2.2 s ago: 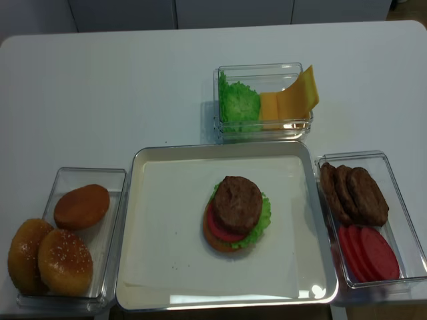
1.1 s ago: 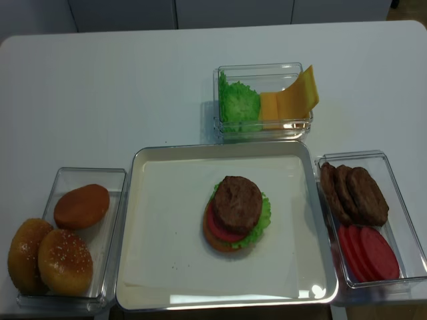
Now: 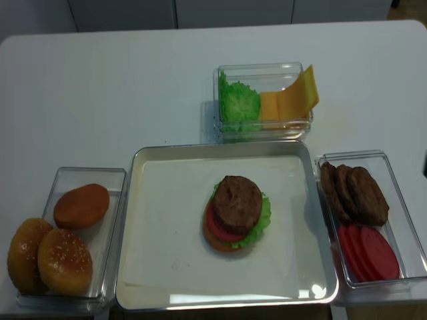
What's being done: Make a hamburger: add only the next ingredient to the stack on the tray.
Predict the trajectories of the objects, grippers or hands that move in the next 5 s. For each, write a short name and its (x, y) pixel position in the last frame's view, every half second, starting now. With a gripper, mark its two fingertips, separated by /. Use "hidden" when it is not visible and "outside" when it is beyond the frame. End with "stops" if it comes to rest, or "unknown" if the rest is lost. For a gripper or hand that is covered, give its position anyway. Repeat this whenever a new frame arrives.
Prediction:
yellow cheese slice: (299, 98) (299, 98) (299, 98) (299, 99) (299, 98) (305, 91) (315, 84) (319, 89) (318, 92) (315, 91) (284, 109)
black robot gripper: outside (349, 99)/(354, 92) (308, 90)/(318, 86) (306, 99)/(312, 94) (310, 99)/(313, 95) (313, 85)/(316, 82) (319, 65)/(321, 63) (321, 56)/(324, 55) (320, 59)/(323, 58) (317, 56)/(320, 55) (287, 73)/(289, 72)

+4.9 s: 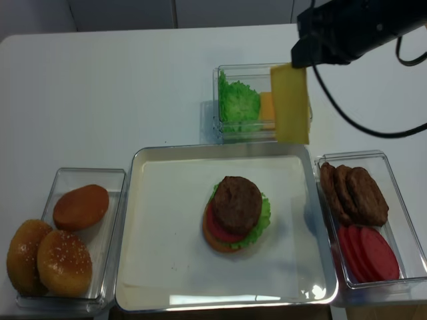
yellow cheese slice: (290, 103) (266, 129) (250, 153) (240, 175) (231, 189) (225, 185) (222, 194) (232, 197) (240, 196) (244, 202) (245, 204)
black robot gripper: (294, 67)/(296, 65) (265, 94)/(268, 92) (246, 119)/(249, 117) (235, 143)/(237, 141) (225, 159)/(228, 157) (219, 155)/(222, 153) (216, 163)/(218, 161) (226, 167)/(229, 165) (239, 165)/(242, 163) (240, 175)/(243, 173) (245, 180)/(246, 177)

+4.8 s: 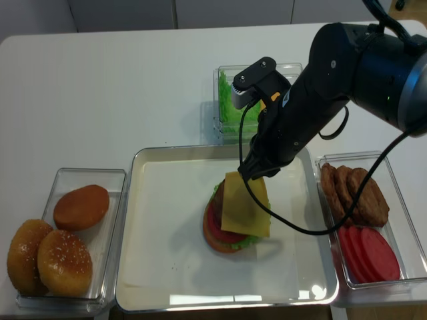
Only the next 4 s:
black robot gripper: (244, 179)/(246, 177) (248, 181)/(246, 176) (264, 176)/(260, 162) (323, 179)/(313, 160) (386, 201)/(378, 185) outside outside outside outside

